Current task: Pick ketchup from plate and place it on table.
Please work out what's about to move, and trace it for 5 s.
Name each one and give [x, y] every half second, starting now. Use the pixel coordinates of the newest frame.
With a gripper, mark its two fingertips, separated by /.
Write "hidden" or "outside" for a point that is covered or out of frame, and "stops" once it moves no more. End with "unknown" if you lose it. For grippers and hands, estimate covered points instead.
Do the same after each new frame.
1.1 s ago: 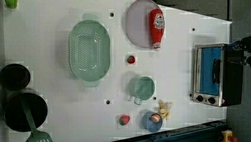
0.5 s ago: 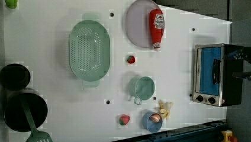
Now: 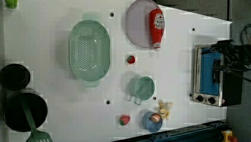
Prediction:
red ketchup bottle: [157, 29] [157, 29] [157, 29] [157, 29] [157, 29] [157, 28] [162, 29] [171, 33] [213, 38] [202, 61] [172, 77]
black two-finger gripper: [200, 53]/[213, 69] [180, 48]/[192, 60] [167, 42]/[180, 49] [157, 38]/[169, 42] [152, 32]/[164, 35] [149, 29]/[160, 31] [153, 31]/[162, 32] [162, 34]/[170, 34] [201, 38]/[210, 37] [191, 58]/[200, 58] [164, 77]/[172, 77]

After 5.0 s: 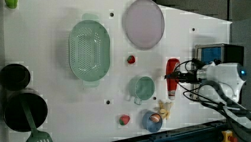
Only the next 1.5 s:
red ketchup bottle: [173, 78] [167, 75] [163, 75] [163, 75]
black two-finger gripper: [164, 77]/[172, 77] [159, 74]/[167, 74] [171, 64]/[182, 71] [195, 57]/[206, 70]

